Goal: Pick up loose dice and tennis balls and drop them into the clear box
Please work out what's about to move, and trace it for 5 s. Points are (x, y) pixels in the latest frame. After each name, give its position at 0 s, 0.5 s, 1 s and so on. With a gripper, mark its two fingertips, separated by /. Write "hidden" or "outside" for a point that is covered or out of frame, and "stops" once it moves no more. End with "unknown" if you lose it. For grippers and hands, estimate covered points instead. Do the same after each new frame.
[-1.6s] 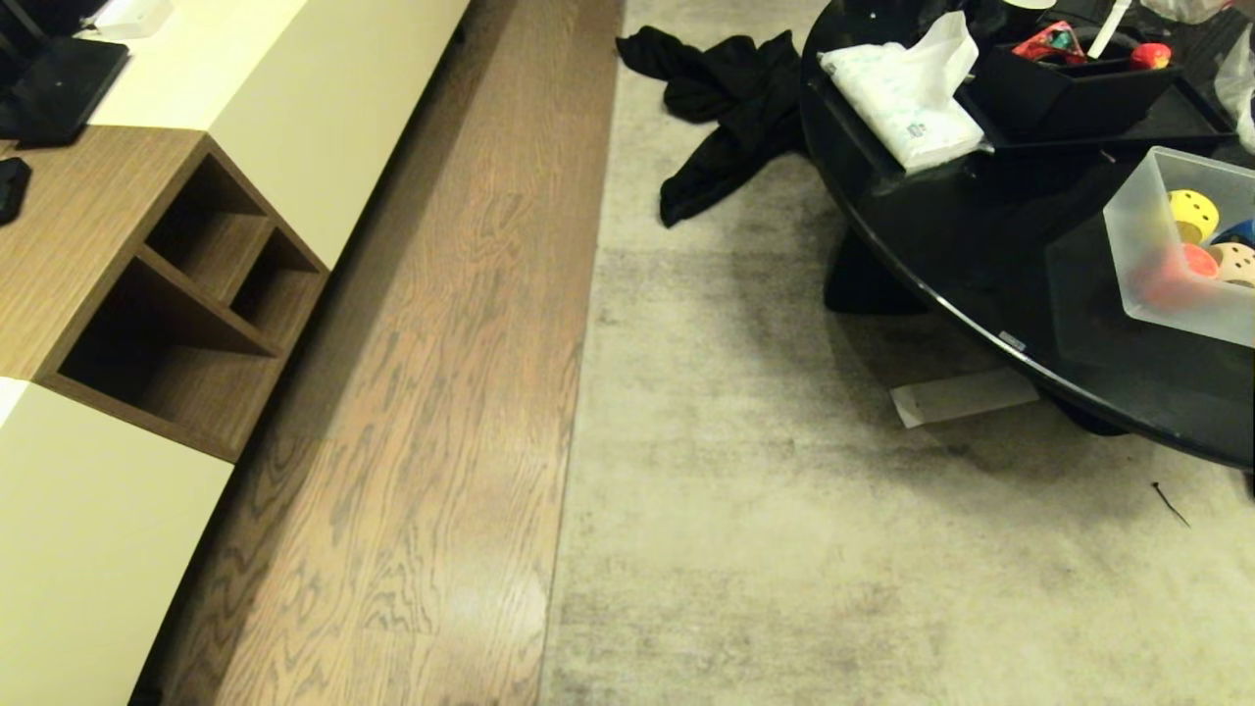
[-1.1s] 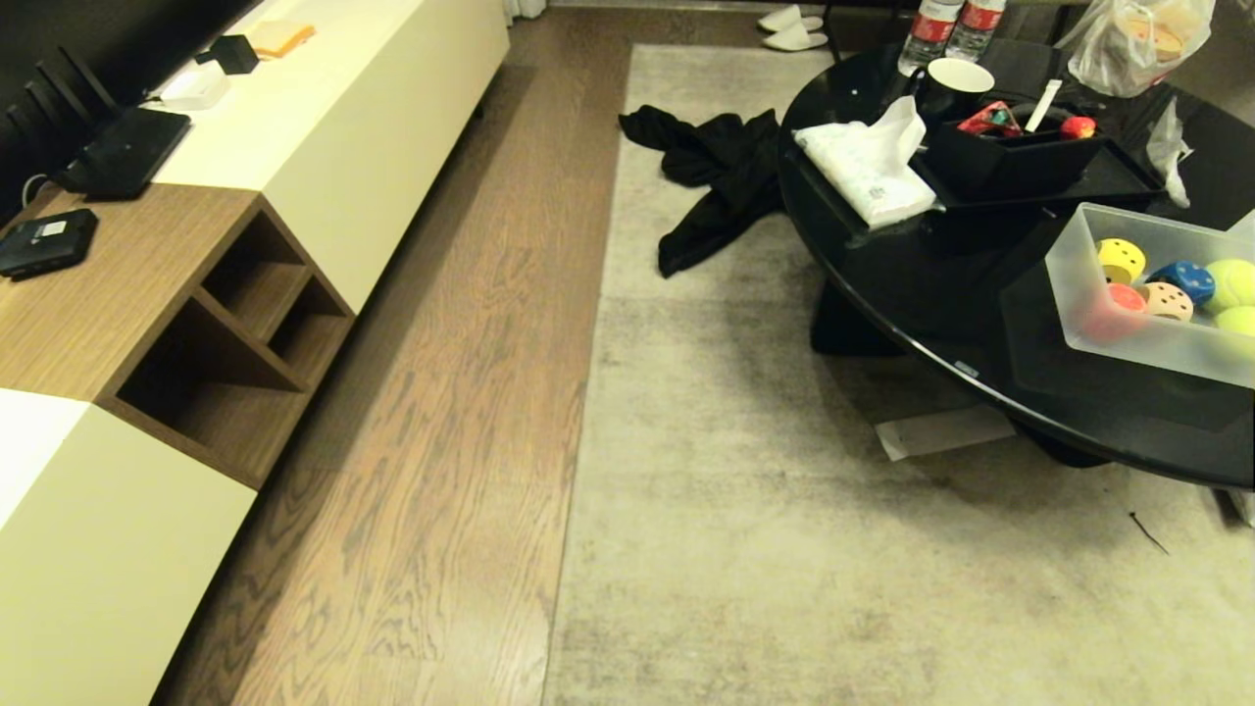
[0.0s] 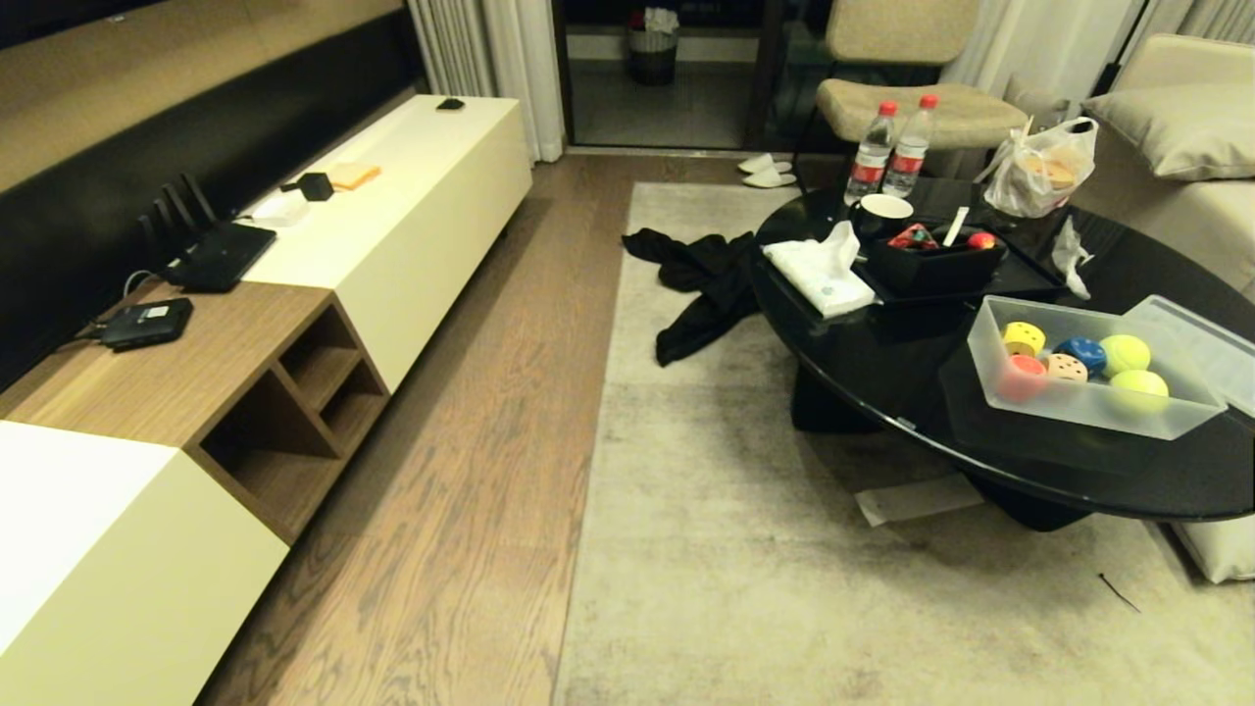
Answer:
red die: (1018, 378) (991, 407) (967, 433) (956, 448) (955, 451) (955, 451) (955, 451) (955, 451) (947, 451) (914, 450) (862, 449)
beige die: (1063, 375) (1032, 404) (1005, 431) (993, 446) (990, 449) (990, 449) (990, 449) (990, 449) (982, 449) (951, 448) (899, 448)
blue die: (1079, 359) (1048, 389) (1021, 418) (1007, 435) (1006, 437) (1006, 437) (1006, 437) (1006, 437) (998, 437) (968, 436) (920, 434)
tennis ball: (1137, 396) (1102, 423) (1072, 449) (1058, 463) (1057, 465) (1057, 465) (1057, 465) (1057, 465) (1048, 465) (1015, 464) (963, 463)

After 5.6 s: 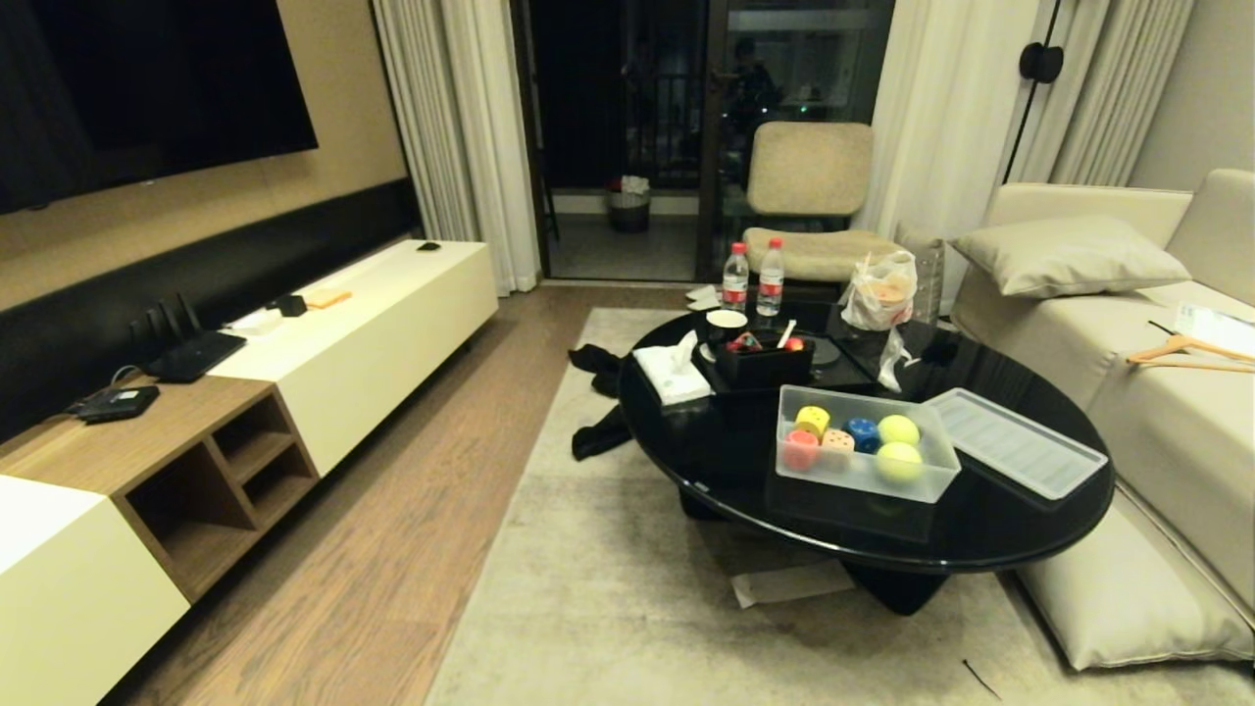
red die: (800, 449) (749, 450) (696, 451) (643, 451) (602, 454) (592, 471) (584, 514) (575, 571) (573, 592) stops
beige die: (835, 449) (784, 449) (731, 449) (678, 449) (637, 452) (631, 470) (627, 514) (624, 573) (622, 595) stops
blue die: (861, 435) (811, 435) (760, 437) (708, 436) (669, 439) (665, 457) (665, 498) (667, 551) (668, 570) stops
tennis ball: (898, 465) (844, 465) (789, 465) (733, 465) (691, 468) (687, 488) (690, 535) (696, 600) (696, 625) stops

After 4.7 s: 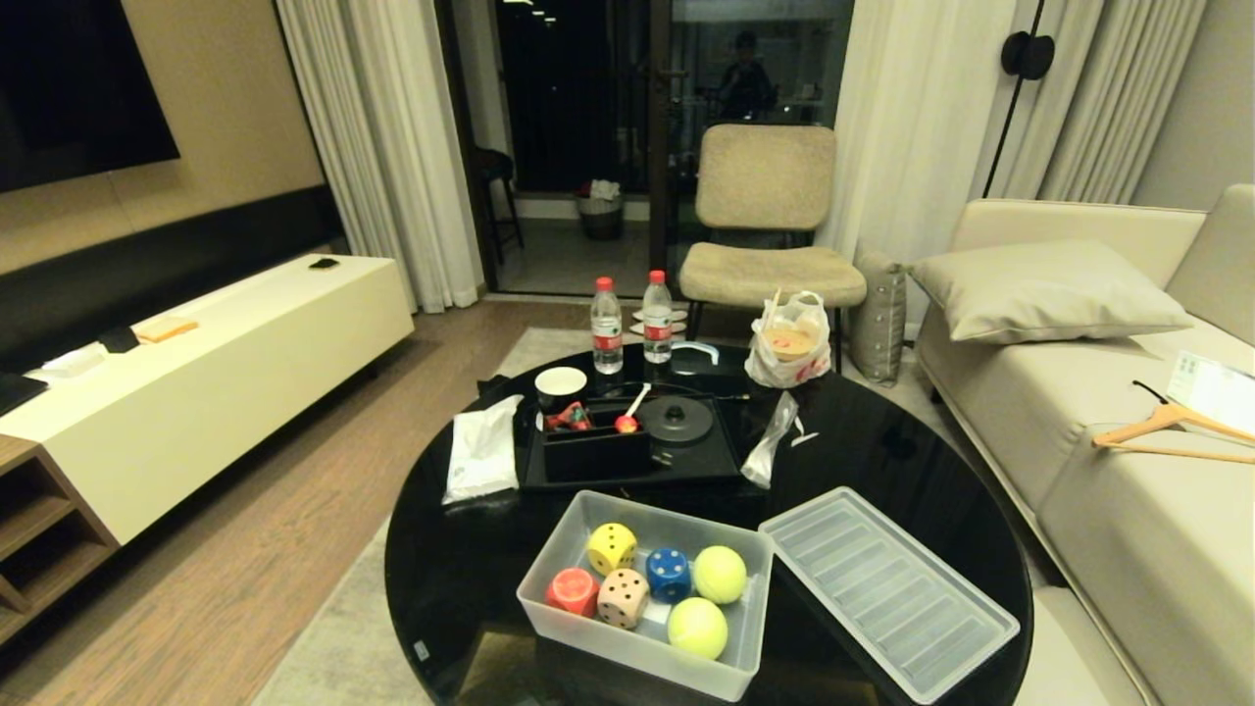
green die: hidden (45, 300) (435, 326) (537, 410) (627, 487) (636, 519) (646, 548) (656, 567) (660, 583) (659, 595) (659, 608)
robot's left gripper: outside (103, 180)/(176, 183) (487, 249)/(534, 256) (630, 364)/(672, 375) (647, 414)/(685, 425) (657, 444)/(694, 456) (663, 474)/(700, 489) (669, 481)/(706, 497) (670, 500)/(707, 517) (668, 513)/(704, 530) (674, 523)/(711, 542)

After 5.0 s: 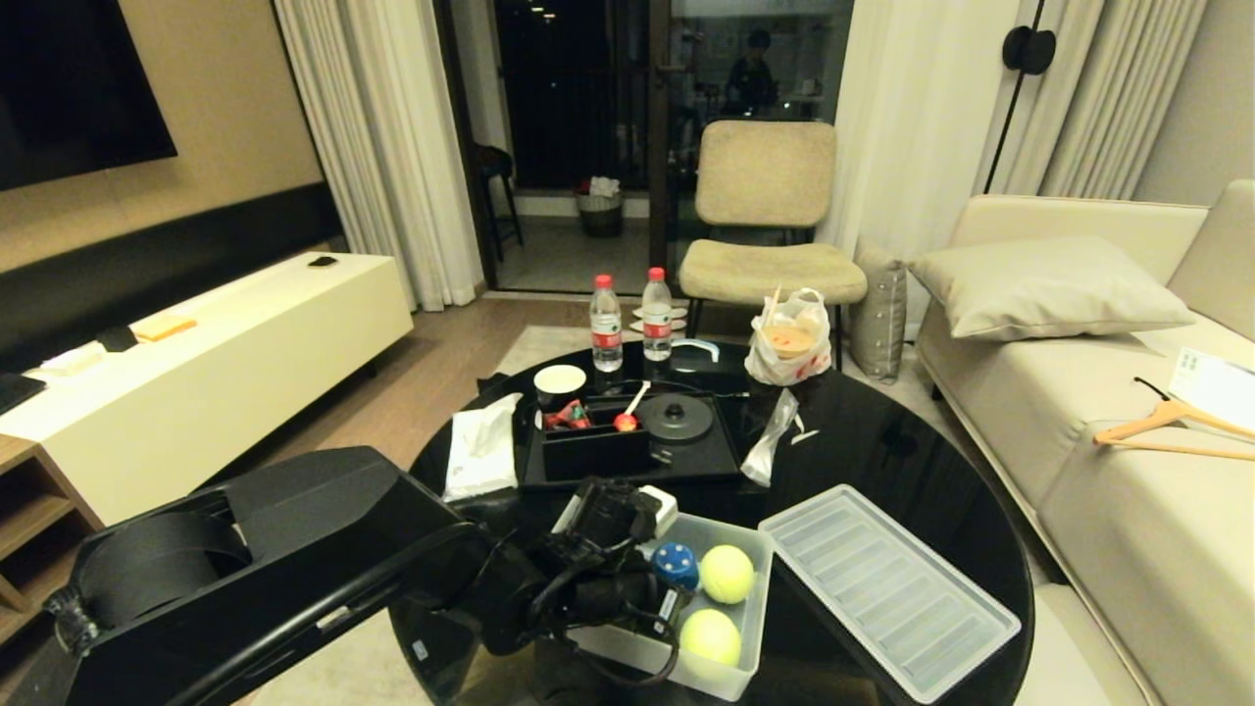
robot's left gripper: (674, 523)/(711, 542) (671, 523)/(715, 546) (664, 509)/(727, 540) (664, 442)/(726, 466) (623, 361)/(625, 361) (415, 327)/(417, 328) (223, 435)/(225, 435) (221, 624)/(223, 625) outside outside outside

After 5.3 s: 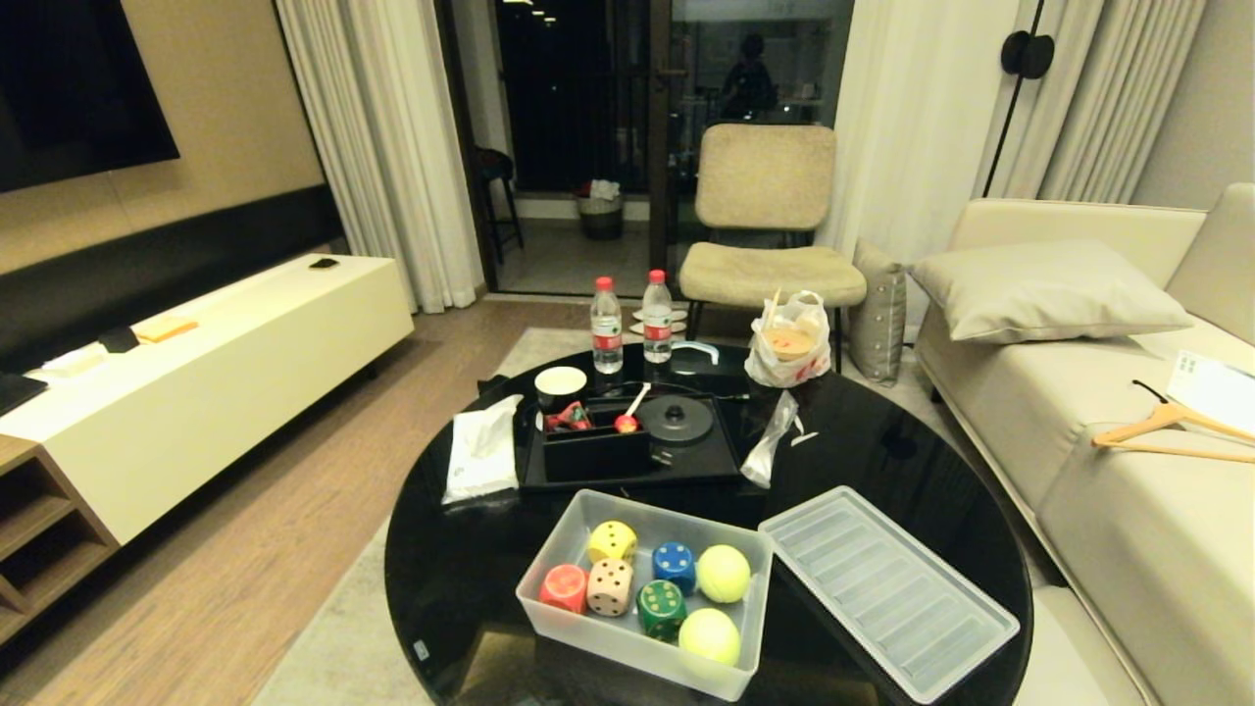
robot's right gripper: outside outside outside outside outside outside outside outside (1152, 514)/(1155, 515) (1092, 579)/(1094, 580) (1051, 605)/(1053, 606)

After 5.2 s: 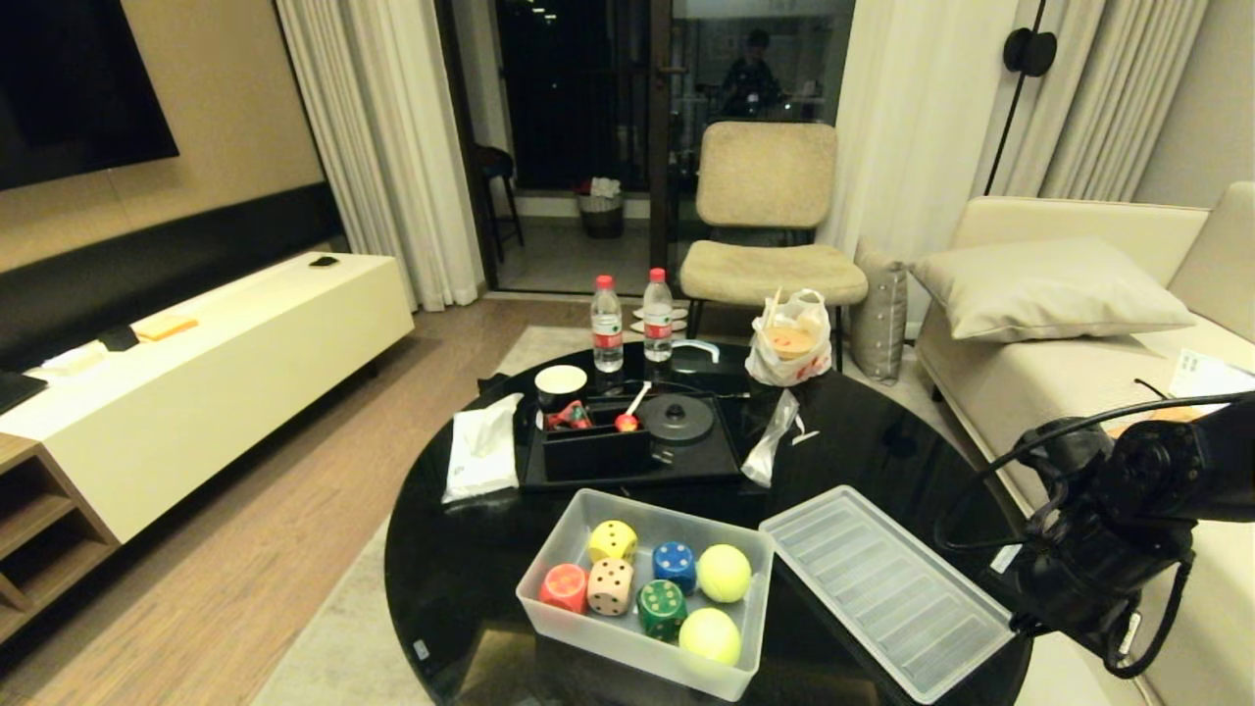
robot's right gripper: (1033, 604)/(1035, 605) (999, 598)/(1031, 618) (968, 589)/(1047, 640) (963, 581)/(1059, 643) (956, 589)/(1059, 656) (964, 605)/(1072, 677) (968, 611)/(1078, 685) (969, 619)/(1080, 695) (972, 615)/(1085, 692) (977, 630)/outside (980, 633)/outside

